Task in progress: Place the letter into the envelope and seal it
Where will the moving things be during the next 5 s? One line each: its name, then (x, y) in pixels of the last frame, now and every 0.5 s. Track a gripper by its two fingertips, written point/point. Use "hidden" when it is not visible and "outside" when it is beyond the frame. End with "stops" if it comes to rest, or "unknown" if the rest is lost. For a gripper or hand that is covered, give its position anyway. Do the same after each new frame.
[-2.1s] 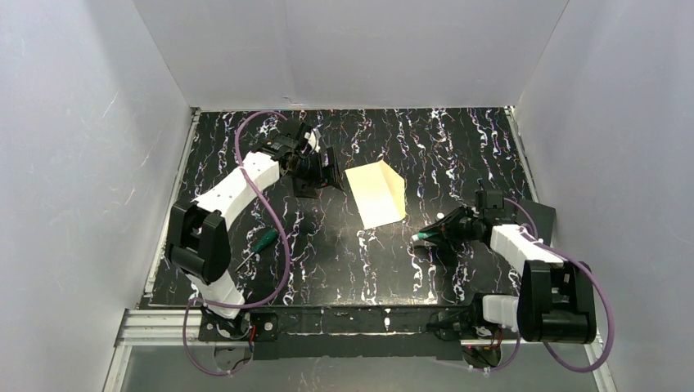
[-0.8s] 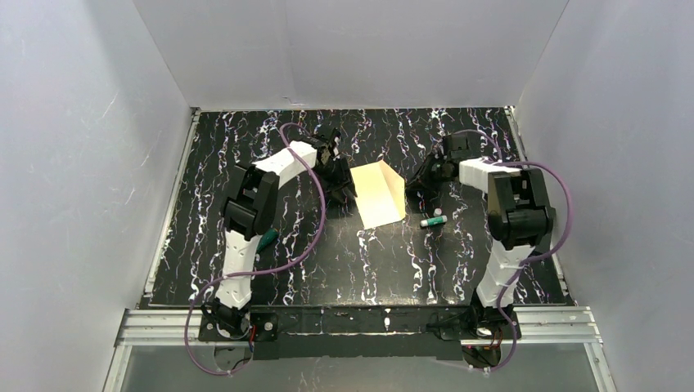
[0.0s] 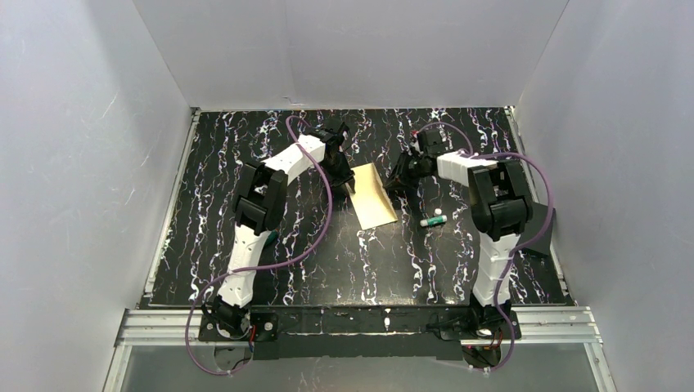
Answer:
cream paper envelope: (372, 196) (371, 198) (370, 198) (367, 195) (367, 194) (364, 194) (364, 194) (362, 197) (360, 199) (359, 198) (356, 196)
robot's left gripper: (349, 194)/(353, 192) (349, 194)/(353, 192) (350, 193)/(356, 190) (357, 178)/(358, 177) (351, 179)/(355, 176) (377, 212)/(379, 211) (371, 214)/(371, 214) (367, 217)/(367, 217) stops
robot's right gripper: (384, 186)/(387, 187) (378, 189)/(383, 189) (378, 193)/(388, 190) (380, 193)/(386, 191) (381, 192)/(384, 191) (380, 193)/(382, 193) (380, 194)/(382, 194) (372, 197)/(373, 197) (368, 197)/(369, 197) (367, 193)/(373, 191) (362, 193)/(365, 192)

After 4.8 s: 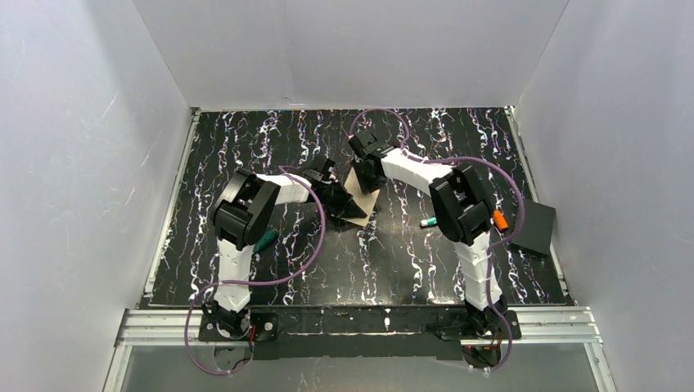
cream paper envelope: (357, 196) (354, 195) (353, 194) (348, 187) stops
robot's left gripper: (365, 216)/(365, 216) (363, 213)/(363, 213) (362, 214)/(362, 213) (362, 214)/(362, 214) (356, 215)/(357, 214) (339, 213)/(347, 208) (335, 205)/(340, 203) (343, 202)/(344, 201) (344, 206)/(345, 205) stops
robot's right gripper: (364, 193)/(368, 192) (359, 196)/(362, 195) (358, 199)/(361, 197) (352, 188)/(356, 186) (349, 184)/(353, 183) (355, 193)/(357, 192) (356, 194)/(358, 193) (355, 190)/(358, 189) (346, 183)/(349, 182) (342, 178)/(345, 177) (339, 173)/(342, 172)

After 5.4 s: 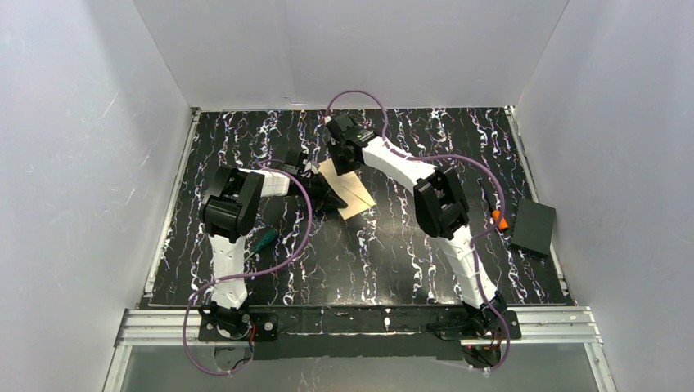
green and white glue stick: hidden hidden hidden hidden (433, 221) (433, 221) (433, 221) (433, 221) (433, 223) (389, 180) (350, 175)
robot's left gripper: (345, 208)/(345, 207) (345, 208)/(345, 207) (345, 207)/(345, 207) (344, 206)/(344, 206) (333, 200)/(335, 199) (291, 179)/(316, 171) (277, 191)/(304, 182) (277, 192)/(303, 182) (283, 192)/(309, 182) (318, 170)/(332, 157) (341, 159)/(344, 155)
robot's right gripper: (339, 174)/(344, 172) (345, 179)/(345, 179) (343, 183)/(343, 183) (355, 195)/(355, 195) (368, 176)/(374, 175) (436, 200)/(452, 208) (437, 209)/(446, 217) (430, 219)/(439, 227) (434, 222)/(437, 225) (386, 180)/(388, 181) (337, 175)/(338, 174)

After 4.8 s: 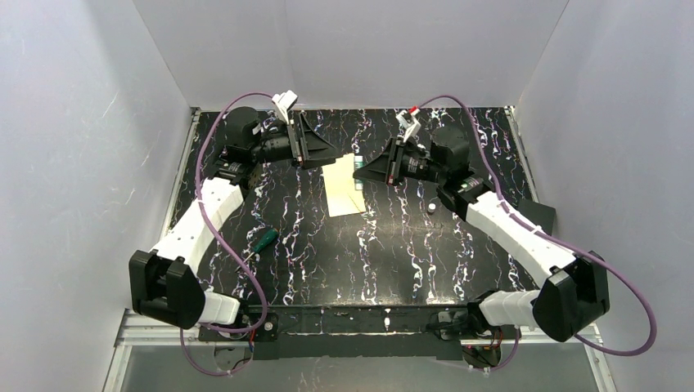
green and white glue stick: (359, 173) (336, 176) (335, 174) (336, 165) (340, 152) (338, 149) (336, 153) (335, 157) (333, 162) (333, 168) (331, 171)
robot's left gripper: (335, 159)/(342, 152) (343, 158)/(344, 157) (342, 159)/(343, 158) (339, 155)/(344, 152) (332, 164)/(340, 161) (338, 165)/(343, 162) (341, 164)/(342, 163) (342, 174)/(343, 174) (339, 171)/(343, 169) stops
robot's right gripper: (354, 173)/(356, 173) (332, 173)/(333, 173) (330, 172)/(332, 171) (330, 164)/(332, 164) (338, 150)/(341, 151) (333, 150)/(335, 151) (331, 150)/(337, 155) (337, 146)/(344, 150) (336, 146)/(336, 146) (335, 148)/(335, 148) (331, 154)/(331, 154)

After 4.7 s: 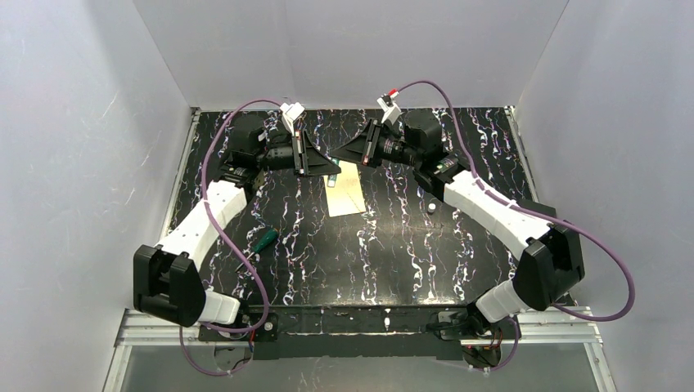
green and white glue stick: (333, 171) (329, 170) (322, 164) (316, 159) (313, 159) (316, 170) (320, 173) (315, 162) (310, 151) (312, 154) (316, 162)
robot's left gripper: (339, 169)/(340, 168) (336, 166)/(336, 167) (327, 150)/(329, 151) (315, 152)/(318, 154) (316, 155)/(319, 157) (329, 166)/(330, 168) (330, 168)/(329, 171) (322, 145)/(324, 147) (315, 145)/(318, 147) (316, 145)/(318, 147) (325, 159)/(326, 161)
robot's right gripper: (333, 154)/(333, 155) (328, 150)/(328, 150) (326, 115)/(340, 121) (315, 139)/(334, 146) (312, 145)/(318, 147) (326, 153)/(326, 153) (322, 153)/(324, 145) (312, 127)/(330, 132) (308, 126)/(313, 127) (308, 133)/(309, 133) (310, 146)/(310, 144)

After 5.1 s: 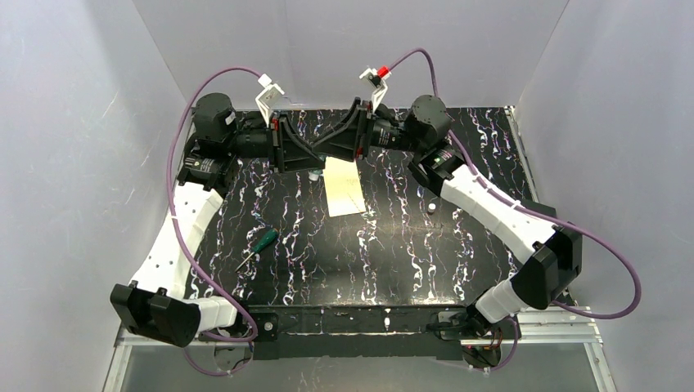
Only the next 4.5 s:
green and white glue stick: (318, 165) (307, 131) (300, 121) (299, 119) (304, 127) (314, 141) (323, 144) (310, 158) (297, 172) (290, 181)
robot's left gripper: (327, 161)/(327, 163) (312, 127)/(314, 125) (300, 118)/(302, 115) (303, 117)/(304, 113) (304, 129)/(314, 112) (321, 134)/(324, 126) (324, 138)/(325, 135) (326, 137)/(327, 134) (291, 174)/(295, 172) (290, 177)/(293, 175)
robot's right gripper: (311, 148)/(312, 142) (331, 136)/(351, 128) (302, 138)/(324, 128) (300, 130)/(312, 125) (306, 136)/(309, 134) (319, 149)/(321, 146) (326, 146)/(328, 143) (328, 150)/(335, 139) (399, 178)/(426, 180) (432, 203)/(450, 207)

